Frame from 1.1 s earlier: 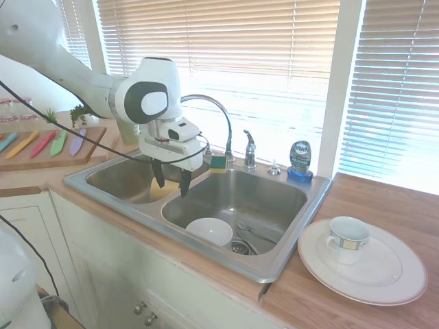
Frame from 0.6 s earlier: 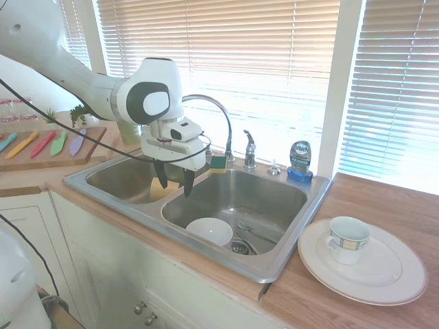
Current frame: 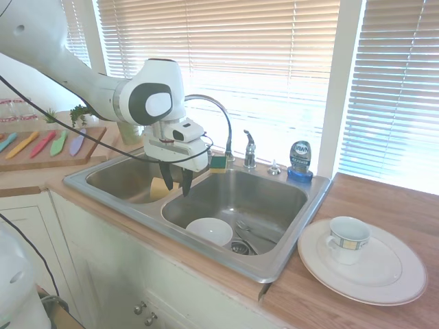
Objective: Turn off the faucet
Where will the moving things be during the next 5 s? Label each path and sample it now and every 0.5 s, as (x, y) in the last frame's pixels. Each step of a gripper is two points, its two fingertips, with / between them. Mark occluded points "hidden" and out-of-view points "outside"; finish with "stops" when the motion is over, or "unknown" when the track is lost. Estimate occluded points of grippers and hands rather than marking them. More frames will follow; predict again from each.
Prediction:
chrome faucet handle: (250, 138) (250, 138) (250, 138) (250, 138) (250, 138) (250, 138) (250, 138) (249, 142) (247, 146) stops
gripper: (187, 193)/(171, 186) (184, 191)/(176, 188) (194, 179)/(194, 179) (227, 148)/(227, 148) (236, 121)/(236, 121) (242, 129)/(242, 129) (246, 126)/(246, 126) (247, 133)/(247, 133) (243, 146)/(243, 146) (217, 151)/(217, 151) (187, 175)/(187, 175)

